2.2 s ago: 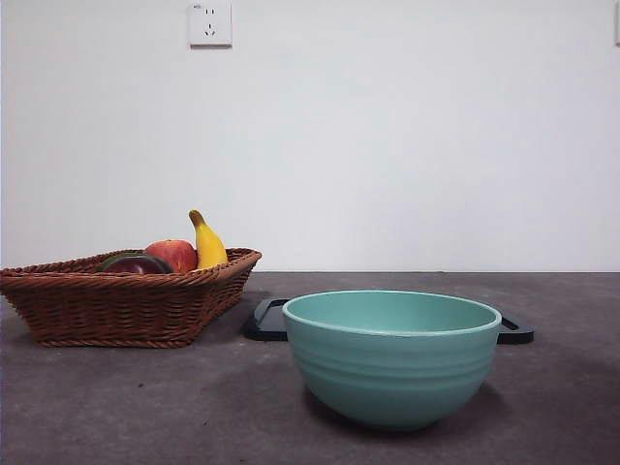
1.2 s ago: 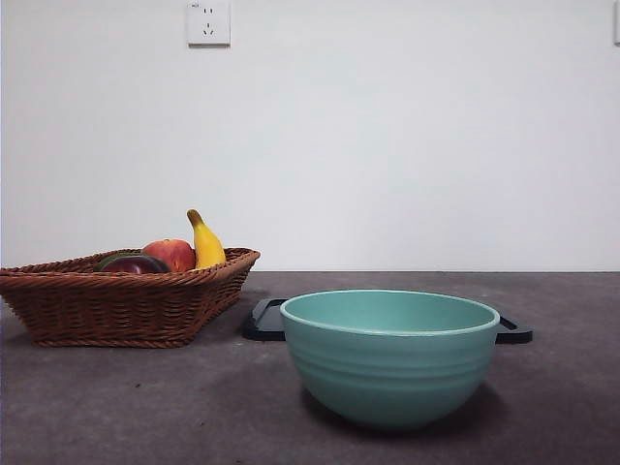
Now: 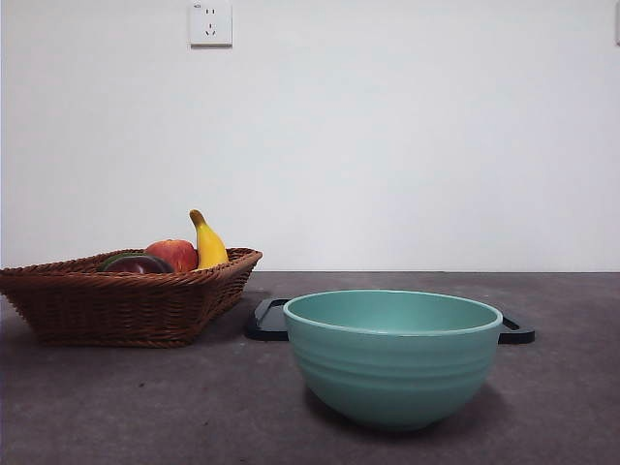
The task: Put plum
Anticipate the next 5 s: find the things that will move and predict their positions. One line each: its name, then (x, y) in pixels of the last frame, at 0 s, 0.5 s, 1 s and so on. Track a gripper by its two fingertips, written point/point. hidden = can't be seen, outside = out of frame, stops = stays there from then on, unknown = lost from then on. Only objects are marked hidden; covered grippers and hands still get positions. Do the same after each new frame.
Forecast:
dark red plum: (136, 281) (136, 281) (136, 281) (135, 281) (132, 281) (139, 245) (198, 134) (352, 168) (395, 316) (385, 346) (384, 346)
left black gripper: outside outside outside (26, 115)/(94, 74) (99, 229)/(156, 232) (122, 249)/(167, 247) (178, 146)/(226, 130) (327, 190)/(393, 158) (364, 317)/(434, 322) (354, 334)/(427, 343) (338, 215)/(411, 208)

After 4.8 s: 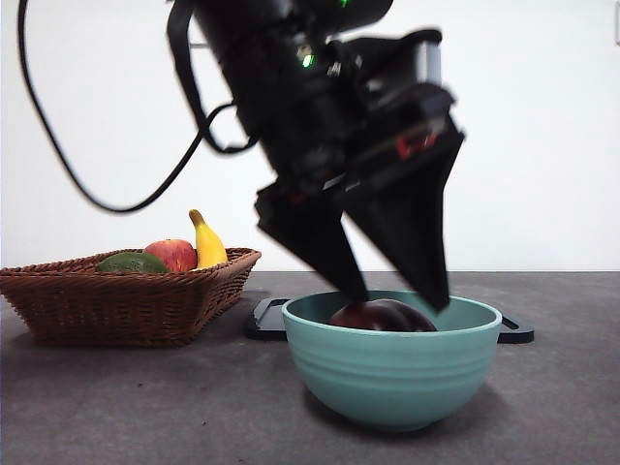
dark red plum: (384, 346) (384, 347) (384, 347) (384, 347) (384, 347) (384, 347) (384, 347) (384, 347) (388, 334) (350, 214) (392, 189)
teal ribbed bowl: (391, 357) (391, 357) (391, 357) (391, 357) (391, 357) (391, 357) (391, 357) (392, 357) (395, 347) (359, 228) (382, 203)
left black gripper: (364, 299)/(443, 309) (294, 76)/(358, 39) outside outside (0, 82)/(14, 33) stops
right black gripper: outside outside outside outside (611, 69)/(618, 131) (462, 134)/(529, 187) (441, 269)/(499, 292) (439, 333)/(468, 336) (442, 325)/(459, 326) (412, 214)/(427, 214) (429, 194)/(439, 194)

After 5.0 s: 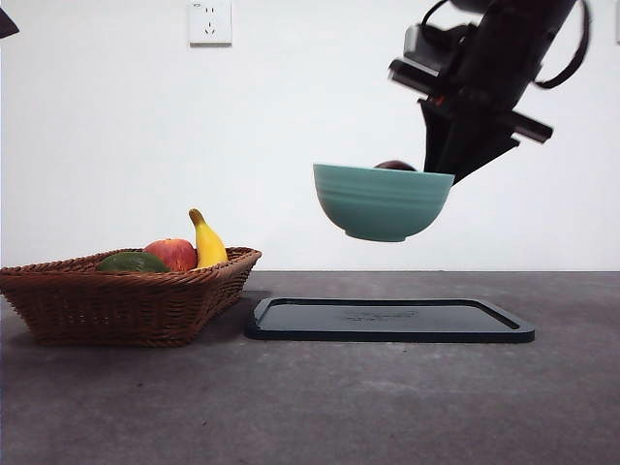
dark red plum: (393, 186) (372, 249) (365, 283) (365, 286) (374, 283) (371, 285) (365, 286) stops
teal ribbed bowl: (383, 201) (375, 255) (372, 290) stops
left black gripper: (0, 81)/(17, 31) (0, 81)/(17, 31) (0, 81)/(17, 31) (0, 81)/(17, 31) (0, 81)/(17, 31) (37, 26)/(88, 2) (40, 22)/(92, 0) (40, 22)/(92, 0) (40, 22)/(92, 0) (40, 22)/(92, 0) (59, 16)/(112, 0)
right black gripper: (429, 192)/(440, 192) (416, 247)/(423, 247) (412, 281)/(421, 281) (404, 281)/(425, 289) (406, 225)/(433, 231) (428, 96)/(456, 107) (440, 4)/(468, 4) (479, 1)/(508, 28) (579, 25)/(601, 61) (602, 2)/(614, 5) outside

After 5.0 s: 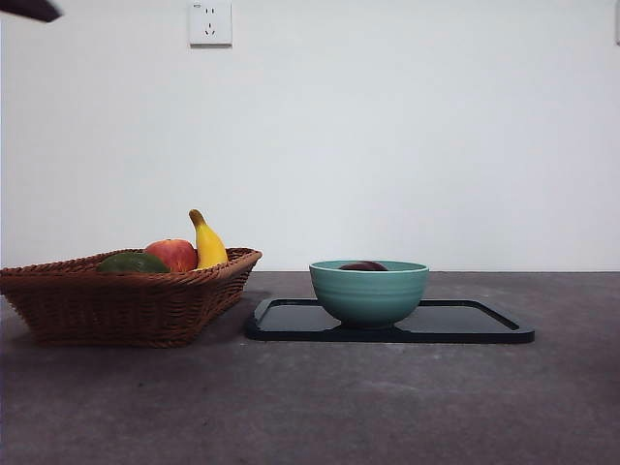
dark red plum: (364, 286) (364, 286) (362, 286) (362, 286) (362, 286) (353, 284) (358, 199) (254, 68) (184, 55) (142, 208) (134, 281)
left black gripper: (60, 15)/(112, 0) (167, 10)/(221, 2) (296, 112)/(346, 84) (330, 220)/(376, 207) (345, 270)/(389, 265) (344, 286)/(388, 284) (354, 203)/(397, 196) (249, 71)/(294, 61) (175, 59)/(227, 46) (136, 209)/(187, 207) (124, 278)/(176, 278)

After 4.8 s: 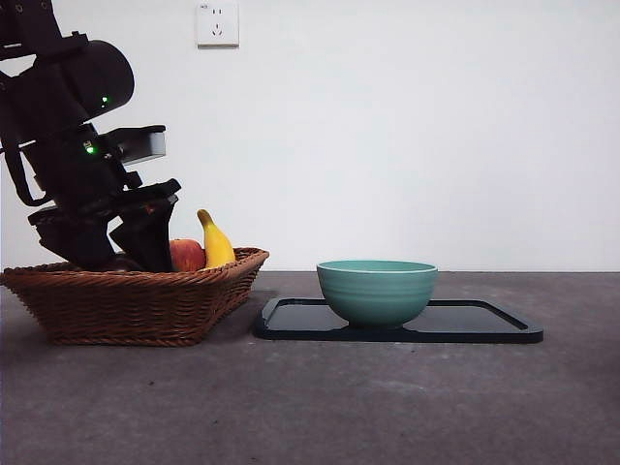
teal ribbed bowl: (378, 293) (375, 293) (375, 293) (375, 293) (375, 293) (375, 293) (375, 293) (375, 293) (375, 293) (376, 289) (377, 230)
left black gripper: (124, 282)/(173, 282) (124, 268)/(182, 265) (171, 93)/(213, 23) (158, 61)/(203, 4) (156, 55)/(201, 0) stops
right black gripper: outside outside (576, 0)/(587, 9) (578, 2)/(589, 11) (562, 0)/(571, 8) (515, 0)/(531, 7) (464, 108)/(492, 121) (427, 215)/(461, 230) (417, 264)/(446, 277) (416, 279)/(434, 286) (419, 224)/(428, 227)

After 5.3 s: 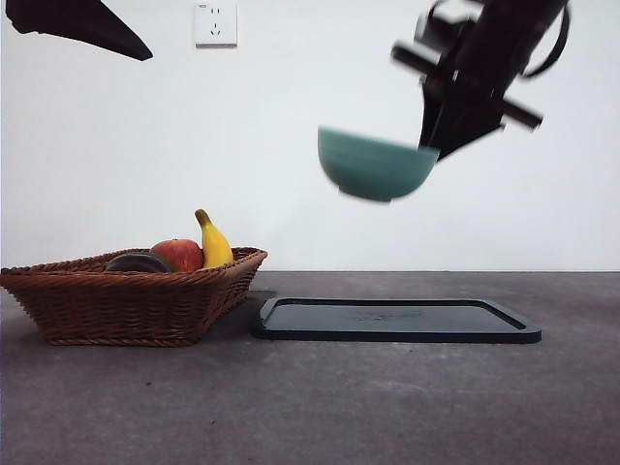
teal ribbed bowl: (377, 165) (401, 91) (413, 177) (404, 281) (405, 348) (403, 355) stops
left black gripper: (151, 56)/(198, 0) (151, 56)/(198, 0) (151, 56)/(198, 0) (151, 56)/(198, 0) (151, 56)/(198, 0) (151, 56)/(198, 0) (151, 56)/(198, 0) (151, 56)/(198, 0) (154, 49)/(193, 0) (166, 13)/(172, 2) (167, 13)/(171, 3)
right black gripper: (419, 160)/(428, 164) (451, 84)/(466, 88) (465, 163)/(482, 165) (455, 260)/(472, 262) (453, 322)/(475, 323) (441, 278)/(478, 284) (448, 80)/(486, 100) (489, 0)/(527, 26) (492, 0)/(525, 22) (512, 0)/(525, 7) (511, 0)/(524, 6)

